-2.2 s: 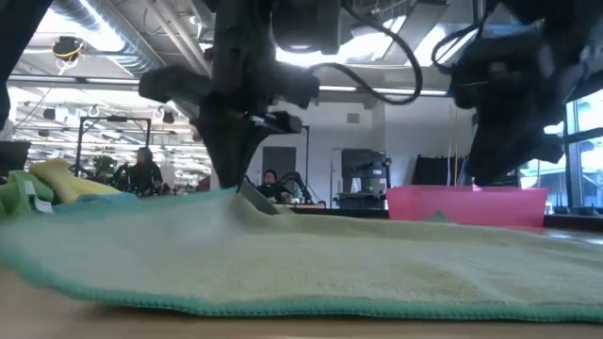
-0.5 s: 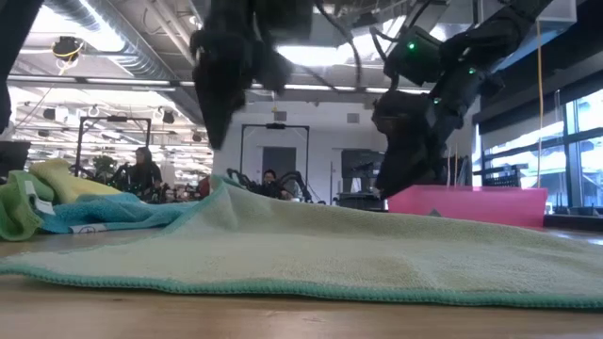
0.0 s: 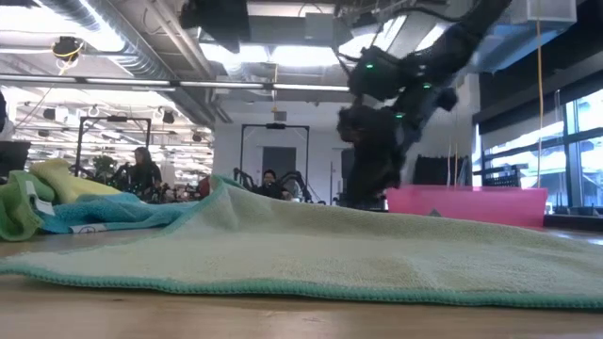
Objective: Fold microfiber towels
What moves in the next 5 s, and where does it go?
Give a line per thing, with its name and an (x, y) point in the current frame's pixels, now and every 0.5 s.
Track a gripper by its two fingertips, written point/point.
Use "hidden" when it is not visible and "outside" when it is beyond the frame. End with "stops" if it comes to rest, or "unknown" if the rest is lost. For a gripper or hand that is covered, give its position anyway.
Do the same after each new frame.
light green microfiber towel: (316, 253) (325, 248) (332, 244) stops
robot's left gripper: (237, 53)/(246, 41) (229, 28)/(238, 13) (228, 21)/(237, 6) (231, 22)/(242, 8) (231, 12)/outside (230, 8)/outside (230, 10)/outside (232, 13)/(242, 2) (233, 16)/(244, 5) (233, 16)/(244, 5) (232, 33)/(243, 25)
robot's right gripper: (342, 200)/(346, 207) (336, 227)/(339, 229) (337, 220)/(342, 221) (302, 194)/(314, 207) (287, 194)/(303, 210) (288, 201)/(301, 212) (289, 200)/(289, 200) (296, 197)/(301, 202) (287, 205)/(300, 216) (278, 201)/(285, 208) (272, 188)/(273, 189)

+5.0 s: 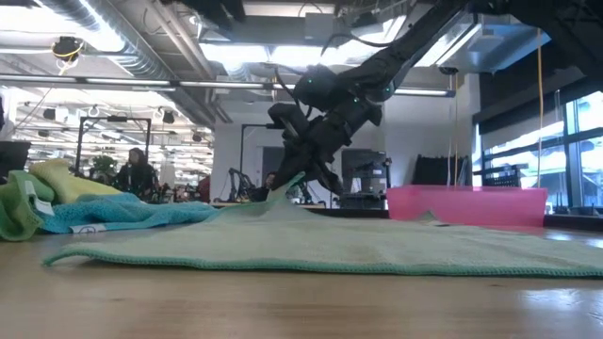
light green microfiber towel: (328, 242) (322, 240) (317, 239) stops
robot's left gripper: (232, 33)/(243, 25) (248, 86)/(260, 80) (258, 95)/(269, 94) (264, 141)/(273, 143) (254, 145)/(265, 148) (254, 153)/(266, 155) (255, 154)/(267, 156) (251, 154)/(262, 156) (255, 143)/(267, 146) (263, 136)/(274, 140) (270, 148)/(280, 154)
robot's right gripper: (272, 188)/(273, 189) (272, 181)/(272, 182) (251, 154)/(252, 156) stops

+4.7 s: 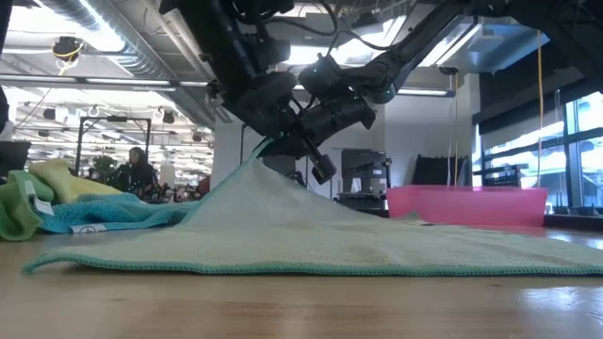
robot's left gripper: (268, 136)/(278, 140) (269, 144)/(279, 150) (269, 152)/(269, 152) (261, 155)/(261, 155) (251, 157)/(251, 157) (246, 158)/(246, 158) (269, 124)/(271, 125) (288, 122)/(296, 124) (278, 129)/(286, 132) (273, 134)/(281, 137) (276, 135)/(279, 136)
robot's right gripper: (254, 153)/(254, 154) (254, 153)/(254, 155) (254, 155)/(255, 156) (262, 143)/(263, 144) (269, 138)/(269, 140) (270, 133)/(271, 135) (267, 152)/(268, 153) (265, 150)/(266, 151) (261, 144)/(262, 146) stops

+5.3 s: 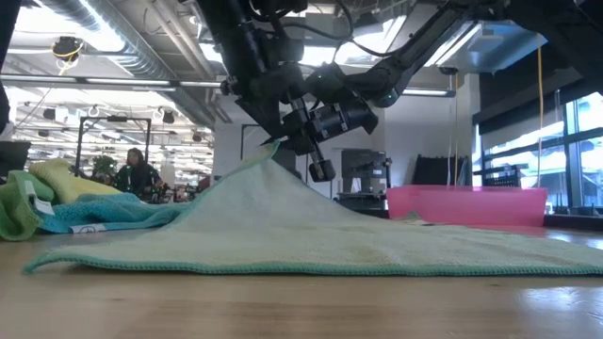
light green microfiber towel: (311, 235) (312, 235) (313, 238) (312, 235) (307, 227) (303, 224) (300, 224) (298, 222) (301, 220) (306, 210) (318, 199)
robot's left gripper: (278, 137)/(278, 137) (272, 138)/(272, 138) (253, 142)/(253, 142) (240, 139)/(240, 139) (226, 111)/(226, 111) (230, 100)/(230, 100) (229, 91)/(229, 91) (219, 91)/(219, 91) (219, 91)/(219, 91) (216, 76)/(216, 76) (180, 51)/(180, 51)
robot's right gripper: (261, 144)/(262, 146) (261, 139)/(263, 145) (267, 119)/(269, 141) (284, 110)/(280, 132) (273, 117)/(270, 129) (348, 147)/(343, 156) (377, 199)/(372, 205) (393, 204)/(389, 208) (409, 184)/(409, 185) (425, 138)/(425, 139) (505, 150)/(505, 150)

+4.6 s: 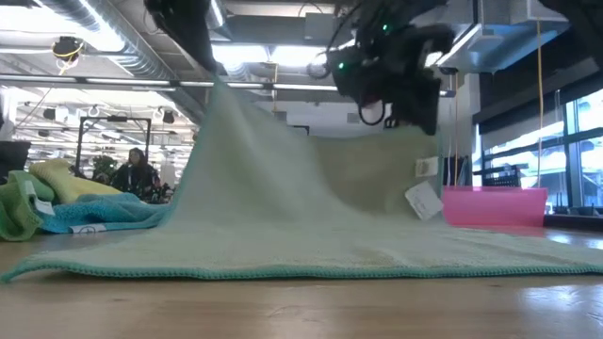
light green microfiber towel: (307, 208) (320, 197) (327, 200) (334, 202) (329, 214) (315, 241) (318, 244) stops
robot's left gripper: (212, 68)/(212, 68) (177, 55)/(177, 55) (123, 96)/(123, 96) (128, 90)/(128, 90) (122, 85)/(122, 85) (111, 82)/(105, 77) (110, 81)/(106, 77) (215, 73)/(216, 69) (247, 75)/(246, 69) (240, 101)/(239, 96) (240, 102)/(239, 96)
robot's right gripper: (434, 132)/(434, 132) (524, 156)/(523, 157) (575, 144)/(573, 145) outside outside outside/(586, 170) (536, 177)/(514, 183) (466, 146)/(453, 165) (474, 173)/(457, 200) (467, 188)/(456, 211) (463, 207)/(453, 231)

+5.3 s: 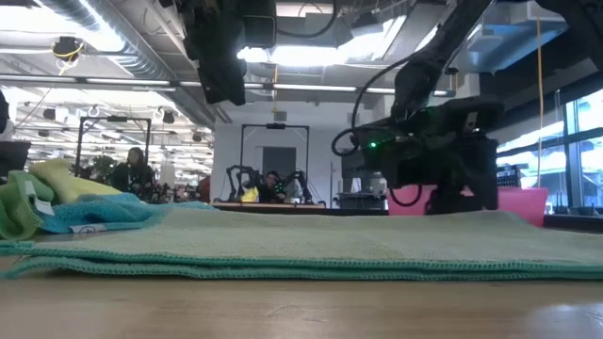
light green microfiber towel: (324, 244) (343, 243) (360, 244) (367, 245) (366, 247) (368, 247) (376, 245) (389, 243) (421, 238) (441, 238) (441, 239)
robot's left gripper: (240, 101)/(239, 96) (238, 97)/(237, 91) (251, 76)/(252, 69) (222, 44)/(224, 34) outside outside outside outside outside stops
robot's right gripper: (505, 212)/(494, 240) (538, 194)/(535, 228) outside (541, 202)/(527, 217) (302, 123)/(296, 136) (237, 167)/(236, 167) (224, 213)/(224, 213) (247, 229)/(247, 229) (315, 233)/(315, 233) (364, 228)/(364, 228) (365, 140)/(365, 140)

